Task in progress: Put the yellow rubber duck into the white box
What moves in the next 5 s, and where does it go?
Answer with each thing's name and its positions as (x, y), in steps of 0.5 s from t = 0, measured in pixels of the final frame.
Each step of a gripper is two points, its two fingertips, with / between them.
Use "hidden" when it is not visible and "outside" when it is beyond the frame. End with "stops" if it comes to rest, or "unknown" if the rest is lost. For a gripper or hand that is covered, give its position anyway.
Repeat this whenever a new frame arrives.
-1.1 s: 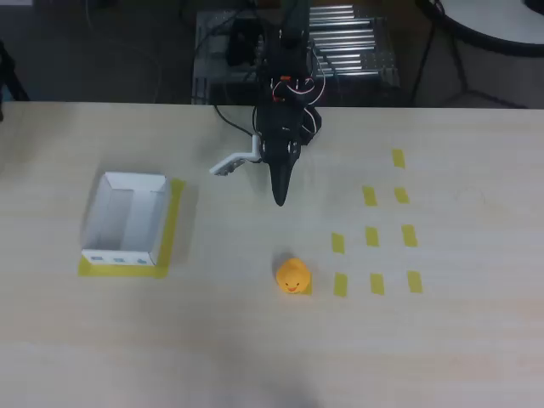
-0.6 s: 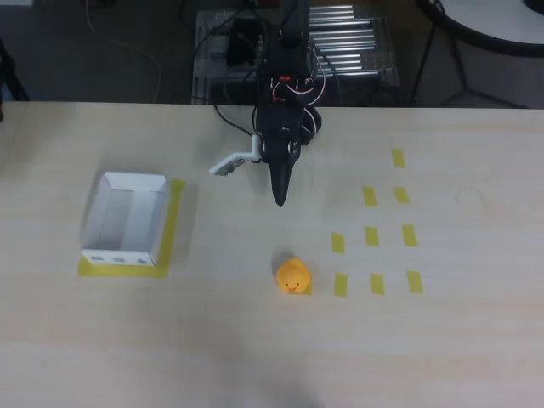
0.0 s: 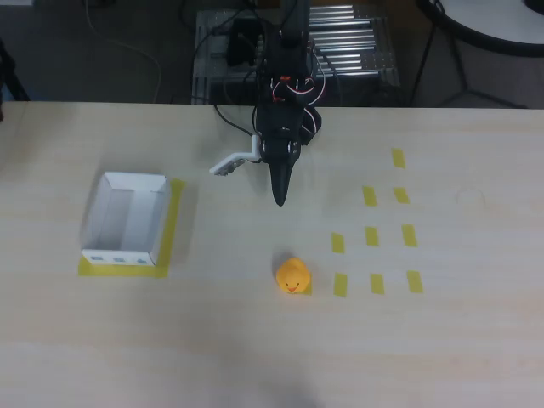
yellow rubber duck: (293, 276) (293, 276) (293, 276) (293, 276) (293, 276) (293, 276) (293, 276) (293, 276) (292, 275) (281, 268) (241, 239)
gripper: (280, 208)/(280, 208) (280, 208)/(280, 208) (280, 208)/(280, 208) (280, 208)/(280, 208) (280, 208)/(280, 208) (274, 202)/(274, 202) (274, 214)/(293, 247) (287, 240)/(312, 283) (286, 254)/(306, 293) (287, 265)/(293, 277) (253, 247)/(255, 254)

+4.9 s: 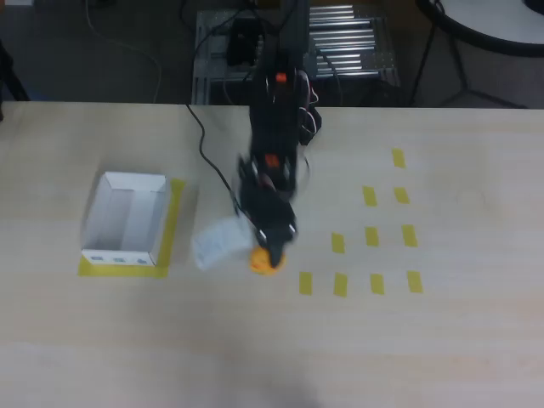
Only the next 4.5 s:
yellow rubber duck: (267, 257) (139, 168) (122, 175) (124, 195) (124, 212) (124, 219) stops
gripper: (274, 258)/(277, 266) (133, 161)/(128, 161) (121, 186)/(116, 187) (131, 200)/(125, 203) (130, 208)/(115, 219) (123, 201)/(113, 206) (229, 171)/(229, 171) (280, 206)/(280, 206) stops

